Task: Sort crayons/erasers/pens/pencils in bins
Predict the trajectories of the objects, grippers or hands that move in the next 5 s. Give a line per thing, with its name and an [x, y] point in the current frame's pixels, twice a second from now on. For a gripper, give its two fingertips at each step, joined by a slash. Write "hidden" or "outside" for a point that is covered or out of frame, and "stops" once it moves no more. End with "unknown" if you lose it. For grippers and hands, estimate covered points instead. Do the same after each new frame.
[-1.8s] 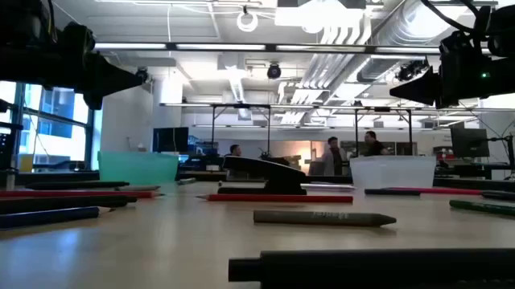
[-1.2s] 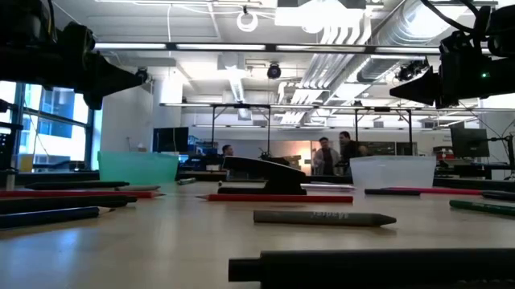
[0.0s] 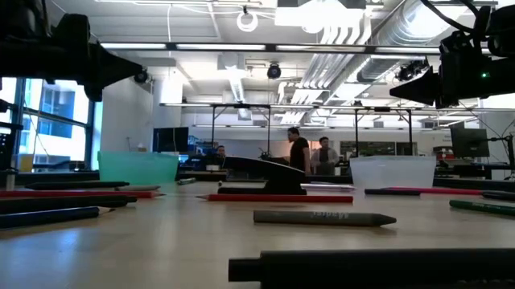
red pencil: [80, 193] [80, 193] [80, 193] [80, 193] [80, 193] [80, 193] [80, 193] [80, 193] [86, 184] [117, 148] [159, 104]
robot's left gripper: [142, 68]/[142, 68] [143, 59]/[143, 59] [156, 72]/[156, 72] [149, 117]/[149, 117] [138, 137]/[138, 137] [133, 170]/[129, 170] [135, 193]/[131, 196] [135, 203]/[133, 204] [138, 194]/[138, 194] [163, 135]/[162, 135] [184, 85]/[185, 85]

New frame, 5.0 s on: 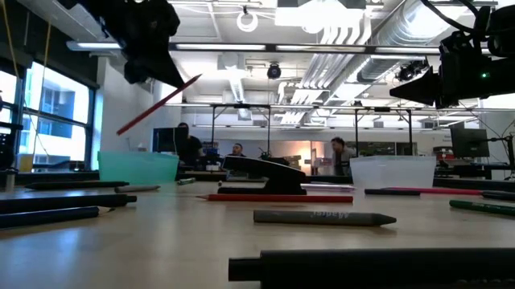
red pencil: [159, 104] [178, 91] [154, 130] [147, 156] hidden hidden hidden hidden hidden hidden hidden
robot's left gripper: [184, 85]/[185, 85] [187, 78]/[187, 78] [165, 120]/[166, 120] [158, 146]/[158, 146] [151, 160]/[151, 160] [152, 162]/[153, 162] [159, 143]/[161, 143] [187, 98]/[187, 98] [186, 67]/[186, 67] [171, 71]/[171, 71] [168, 72]/[168, 72]
robot's right gripper: [390, 94]/[390, 94] [390, 94]/[390, 94] [390, 94]/[390, 94] [390, 94]/[390, 94] [390, 94]/[390, 94] [390, 94]/[390, 94] [390, 94]/[390, 94] [390, 94]/[390, 94] [390, 94]/[390, 94] [390, 81]/[390, 81] [388, 64]/[388, 64]

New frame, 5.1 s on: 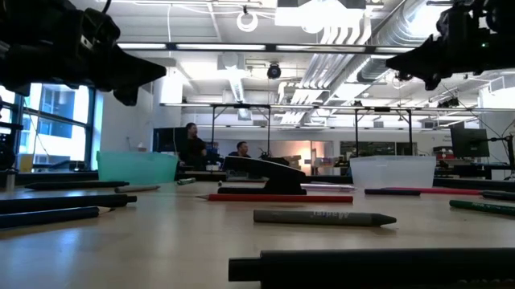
light pink pen: [327, 187] [327, 187] [327, 187] [327, 187] [327, 187] [329, 183] [334, 165] [340, 147] [344, 136] hidden hidden
robot's right gripper: [384, 66]/[384, 66] [364, 98]/[364, 98] [349, 119]/[350, 122] [345, 151]/[346, 152] [341, 183]/[342, 182] [339, 192]/[340, 191] [341, 193]/[342, 193] [341, 168]/[341, 168] [370, 122]/[371, 122] [397, 148]/[398, 147] [402, 174]/[404, 174]

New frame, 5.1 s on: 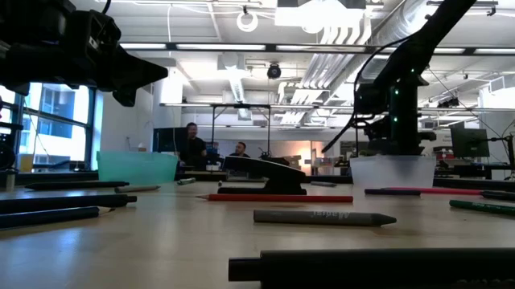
dark purple crayon: [393, 192] [393, 192] [393, 192] [393, 192] [393, 192] [393, 192] [393, 192] [392, 192] [405, 177] [439, 139] [468, 111]
robot's right gripper: [402, 177]/[404, 177] [400, 180]/[405, 178] [387, 150]/[389, 150] [352, 105]/[352, 105] [362, 104]/[362, 104] [394, 151]/[392, 152] [398, 185]/[396, 184] [399, 197]/[396, 196] [405, 193]/[404, 193] [440, 152]/[440, 152] outside

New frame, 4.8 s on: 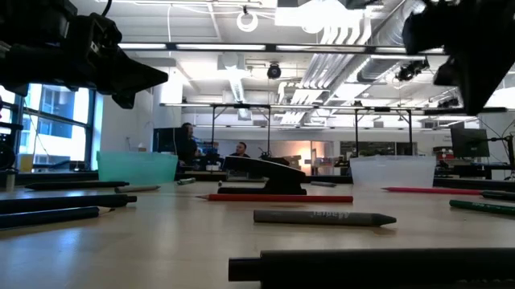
robot's left gripper: [170, 77]/[170, 77] [170, 77]/[170, 77] [170, 77]/[170, 77] [170, 77]/[170, 77] [170, 77]/[170, 77] [169, 78]/[169, 78] [167, 85]/[167, 85] [166, 88]/[166, 88] [159, 73]/[159, 73] [118, 103]/[118, 103] [52, 140]/[50, 138]
robot's right gripper: [480, 111]/[478, 112] outside outside outside outside outside outside [440, 59]/[440, 59] [360, 59]/[360, 59] [346, 71]/[346, 71] [341, 69]/[341, 69]

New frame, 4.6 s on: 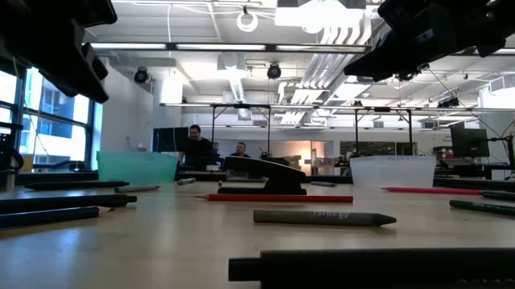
black click pen: [63, 203] [63, 203] [63, 203] [63, 203] [64, 203] [78, 199] [121, 169] [164, 139] [215, 104] [249, 33] [268, 22]
robot's left gripper: [111, 106]/[111, 106] [39, 150]/[35, 148] outside outside outside outside [16, 164]/[15, 163] [110, 144]/[110, 144] [195, 133]/[195, 133] [243, 57]/[243, 57] [260, 48]/[260, 47]
robot's right gripper: [345, 70]/[345, 70] [341, 69]/[341, 69] [339, 62]/[339, 62] [338, 60]/[338, 60] [339, 60]/[339, 60] [341, 58]/[341, 58] [342, 63]/[342, 63] [340, 69]/[340, 69] [354, 96]/[354, 96] [359, 53]/[359, 54] [319, 26]/[314, 41]

